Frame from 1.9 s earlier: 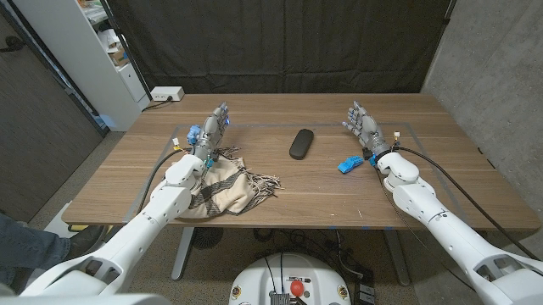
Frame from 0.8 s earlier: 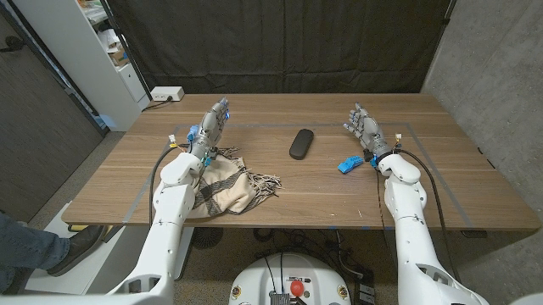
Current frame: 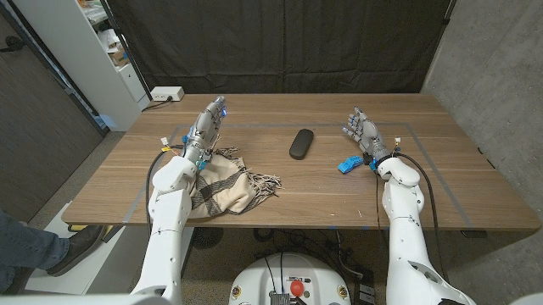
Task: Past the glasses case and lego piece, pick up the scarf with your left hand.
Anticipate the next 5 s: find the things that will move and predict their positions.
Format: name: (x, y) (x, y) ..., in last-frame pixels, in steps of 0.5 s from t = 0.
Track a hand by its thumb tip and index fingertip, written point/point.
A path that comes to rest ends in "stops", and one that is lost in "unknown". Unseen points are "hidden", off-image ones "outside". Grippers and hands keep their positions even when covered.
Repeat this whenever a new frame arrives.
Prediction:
left robot hand: (219, 100)/(223, 97) (217, 99)/(221, 96) (213, 98)/(217, 95) (208, 97)/(213, 93) (203, 95)/(208, 90) (198, 92)/(202, 87) (193, 91)/(198, 86) (188, 94)/(192, 88) (184, 97)/(188, 90) (183, 101)/(186, 92) (184, 104)/(187, 93)

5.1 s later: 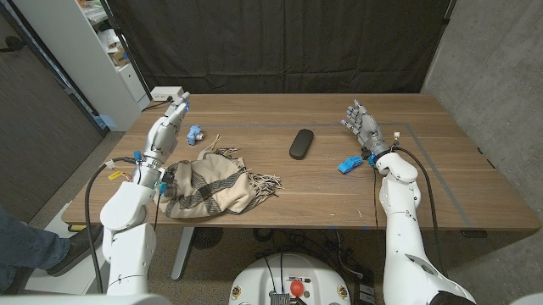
left robot hand: (185, 104)/(187, 93) (191, 108)/(193, 93) (198, 113)/(199, 97) (205, 118)/(205, 100) (212, 123)/(211, 103) (216, 125)/(212, 104) (220, 128)/(214, 107) (221, 132)/(214, 111) (222, 136)/(213, 114) (221, 141)/(211, 119) (220, 147)/(209, 123)

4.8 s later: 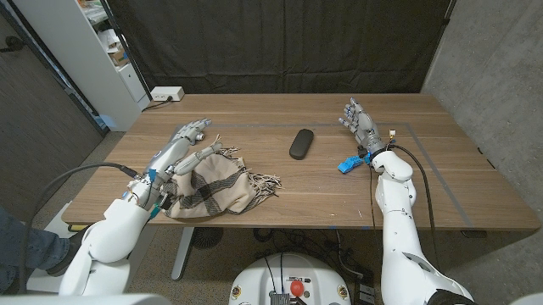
left robot hand: (221, 145)/(210, 121) (220, 150)/(208, 125) (219, 153)/(205, 127) (218, 156)/(203, 129) (218, 160)/(202, 132) (217, 165)/(200, 136) (215, 170)/(199, 141) (213, 175)/(197, 146) (216, 183)/(199, 154) (216, 188)/(200, 161) (216, 192)/(200, 166)

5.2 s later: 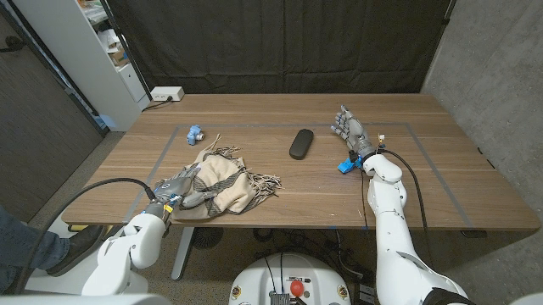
robot's left hand: (207, 184) (208, 190) (209, 196) (210, 198) (210, 200) (210, 200) (211, 201) (211, 202) (209, 199) (207, 192) (206, 185)

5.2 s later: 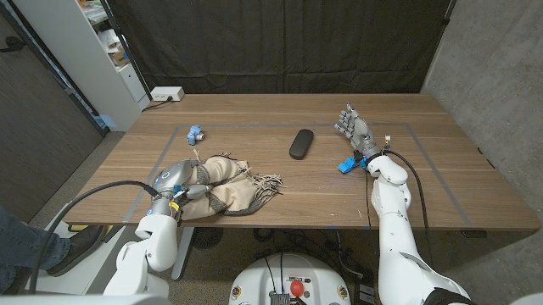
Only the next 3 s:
beige plaid scarf: (216, 187) (216, 185) (216, 182) (215, 179) (214, 175) (212, 170) (211, 168)
left robot hand: (210, 187)/(196, 165) (210, 183)/(195, 160) (210, 178)/(195, 155) (210, 173)/(194, 150) (209, 168)/(193, 144) (208, 161)/(191, 136) (207, 158)/(190, 132)

